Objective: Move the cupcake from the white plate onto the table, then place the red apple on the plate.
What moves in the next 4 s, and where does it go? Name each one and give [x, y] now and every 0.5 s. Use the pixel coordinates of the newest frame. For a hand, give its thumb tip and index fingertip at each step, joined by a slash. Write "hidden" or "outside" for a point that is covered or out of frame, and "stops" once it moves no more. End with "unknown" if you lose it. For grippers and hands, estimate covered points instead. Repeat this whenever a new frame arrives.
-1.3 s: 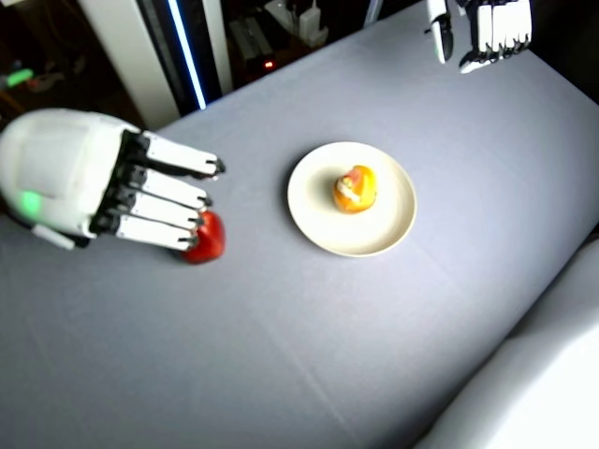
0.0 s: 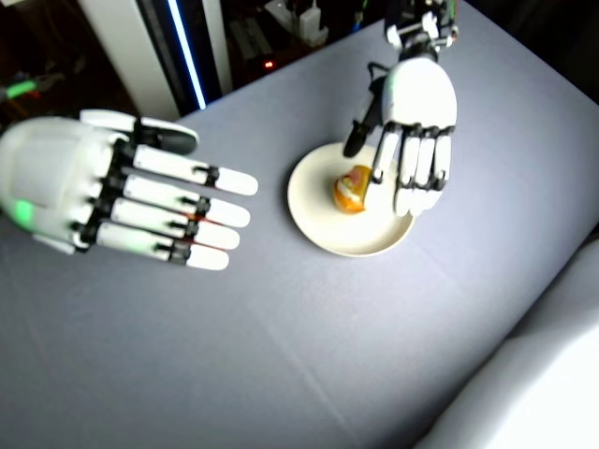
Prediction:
orange cupcake: [355, 189] [376, 165] [397, 141] [422, 125] [427, 122] stops
left robot hand: [195, 142]/[256, 185] [194, 148]/[254, 191] [193, 154]/[251, 197] [191, 160]/[252, 195] [193, 177]/[247, 205] [197, 197]/[241, 218] [200, 218]/[234, 231] [269, 201]/[301, 208] [356, 176]/[386, 175]
right robot hand: [349, 154]/[370, 208] [367, 143]/[387, 188] [386, 132]/[405, 169] [408, 121]/[433, 150] [407, 107]/[449, 128] [399, 92]/[461, 106] [392, 77]/[473, 84] [389, 71]/[475, 69] [387, 66]/[474, 55]

